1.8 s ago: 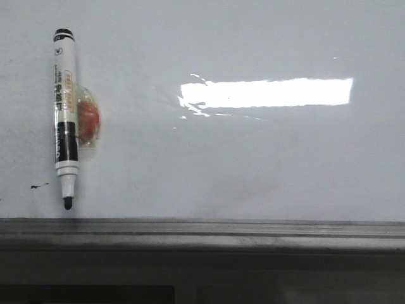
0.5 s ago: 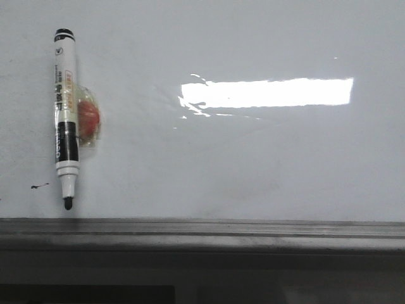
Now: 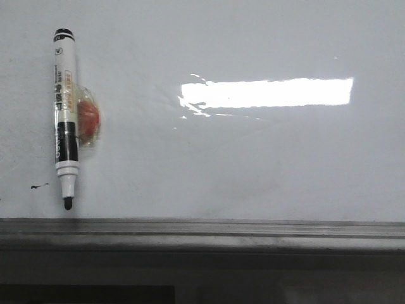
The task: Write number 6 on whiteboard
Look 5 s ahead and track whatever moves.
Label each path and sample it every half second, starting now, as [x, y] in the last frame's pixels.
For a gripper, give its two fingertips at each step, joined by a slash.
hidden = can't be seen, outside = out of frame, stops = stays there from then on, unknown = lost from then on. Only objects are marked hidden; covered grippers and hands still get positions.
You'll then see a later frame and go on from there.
black and white marker with taped red magnet: [67, 117] [67, 117] [67, 117] [67, 117] [67, 117] [67, 117] [67, 117] [67, 117] [75, 113] [81, 101] [109, 73]
left gripper: outside outside outside outside outside outside outside [90, 146]/[54, 132] [108, 140]/[68, 128] [94, 139]/[68, 127] [109, 132]/[86, 114]

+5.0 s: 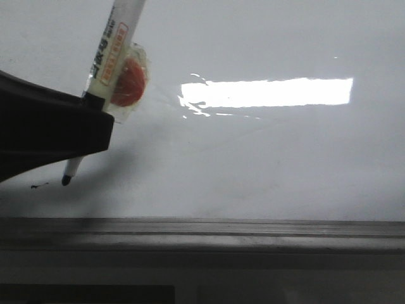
black and white marker with taped red magnet: [109, 73] [138, 73] [144, 91] [149, 109] [201, 56] [186, 38] [188, 43] [188, 67] [154, 56] [124, 59] [116, 55]
left gripper: [109, 132]/[86, 114] [125, 150]/[103, 120] [134, 160]/[113, 122] [142, 170]/[123, 123] [16, 24]/[0, 0] outside outside outside outside [118, 137]/[89, 103] [117, 129]/[87, 102]
right gripper: outside [282, 120]/[329, 108] [202, 93]/[250, 88] [123, 67]/[171, 68] [191, 13]/[228, 16] [183, 5]/[215, 6] [185, 10]/[216, 11] [175, 28]/[211, 29] [139, 11]/[180, 12] [104, 6]/[154, 8] [99, 3]/[150, 6]

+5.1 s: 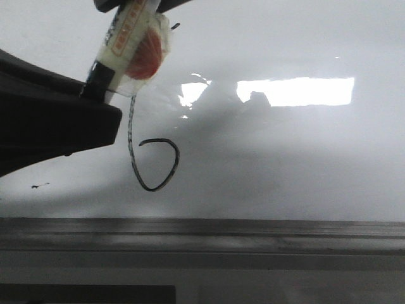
black and white marker with taped red magnet: [115, 54] [58, 78] [62, 88] [65, 97] stops
left gripper: [116, 127]/[87, 101] [72, 132]/[42, 120] [83, 128]/[45, 130] [92, 125]/[48, 138] outside outside outside outside outside outside outside
right gripper: [100, 2]/[151, 5] [100, 24]/[202, 51] [101, 26]/[202, 54] [103, 28]/[201, 56] outside outside outside outside outside outside outside

